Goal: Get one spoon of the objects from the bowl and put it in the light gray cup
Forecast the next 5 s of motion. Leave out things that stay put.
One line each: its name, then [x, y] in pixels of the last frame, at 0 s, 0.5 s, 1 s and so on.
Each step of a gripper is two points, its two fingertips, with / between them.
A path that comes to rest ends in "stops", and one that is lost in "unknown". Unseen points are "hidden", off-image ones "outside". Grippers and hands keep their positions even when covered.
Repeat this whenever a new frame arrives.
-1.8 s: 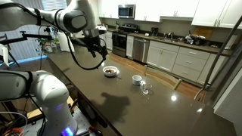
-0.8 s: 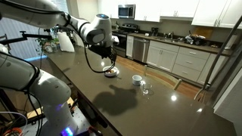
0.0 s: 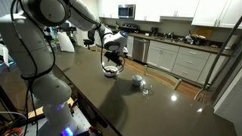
gripper: [116, 67]/[109, 62] [118, 71]/[111, 66] [120, 74]/[113, 68] [122, 74]/[115, 68] [121, 74]/[115, 68] [119, 75]/[113, 69] stops

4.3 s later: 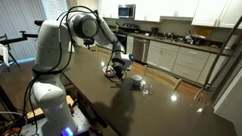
gripper: [117, 76]/[112, 70] [118, 76]/[113, 70] [119, 75]/[114, 68] [119, 75]/[114, 68] [118, 74]/[115, 69] [117, 74]/[115, 70] [116, 74]/[114, 70] [115, 71]/[114, 71] [115, 70]/[114, 70] [115, 68]/[115, 68] [117, 69]/[116, 68]

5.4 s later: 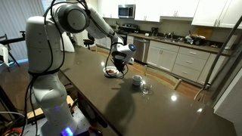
metal spoon: [114, 70] [114, 70] [114, 70] [113, 70] [112, 70] [111, 71] [113, 70] [115, 69] [118, 68] [121, 67] [124, 66]
small portion of brown snacks: [110, 71] [110, 71] [110, 71] [110, 71] [109, 71] [108, 71] [109, 70] [110, 69] [113, 68] [117, 67] [120, 66]
gripper: [118, 70]/[117, 69] [116, 69]/[116, 69] [116, 69]/[116, 69] [115, 69]/[115, 69] [114, 69]/[114, 69] [113, 69]/[113, 69] [114, 69]/[114, 69] [116, 67]/[116, 66] [117, 66]/[117, 66] [121, 65]/[121, 64] [125, 64]/[125, 64]

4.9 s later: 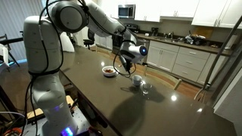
metal spoon: [124, 66] [128, 68] [131, 70] [134, 71] [134, 71] [135, 72] [138, 74] [142, 76] stops
small portion of brown snacks: [119, 66] [123, 68] [126, 70] [129, 71] [130, 71] [131, 72] [134, 75] [138, 77] [139, 78] stops
gripper: [125, 64]/[125, 63] [129, 65]/[128, 65] [132, 68]/[132, 68] [135, 69]/[134, 69] [135, 69]/[135, 69] [135, 69]/[135, 69] [140, 72]/[139, 71] [143, 72]/[143, 71] [144, 74]/[144, 73] [143, 75]/[143, 75] [141, 74]/[141, 74]

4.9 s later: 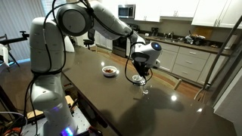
metal spoon: [142, 76] [140, 74] [140, 74] [140, 73] [140, 72] [140, 69] [136, 65] [129, 62] [120, 63] [114, 67] [113, 70]
gripper: [141, 74]/[141, 74] [140, 73]/[140, 72] [140, 72]/[140, 72] [140, 72]/[140, 72] [141, 71]/[140, 71] [141, 68]/[141, 68] [138, 61]/[138, 61] [128, 59]/[127, 58] [118, 61]/[117, 61] [113, 63]/[112, 63] [112, 68]/[112, 68]

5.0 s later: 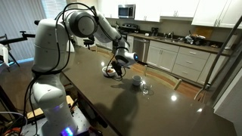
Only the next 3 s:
gripper: [112, 68]/[112, 68] [112, 71]/[112, 70] [116, 72]/[113, 67] [123, 73]/[117, 67] [129, 69]/[121, 65] [132, 62]/[123, 60] [127, 60]/[118, 57]

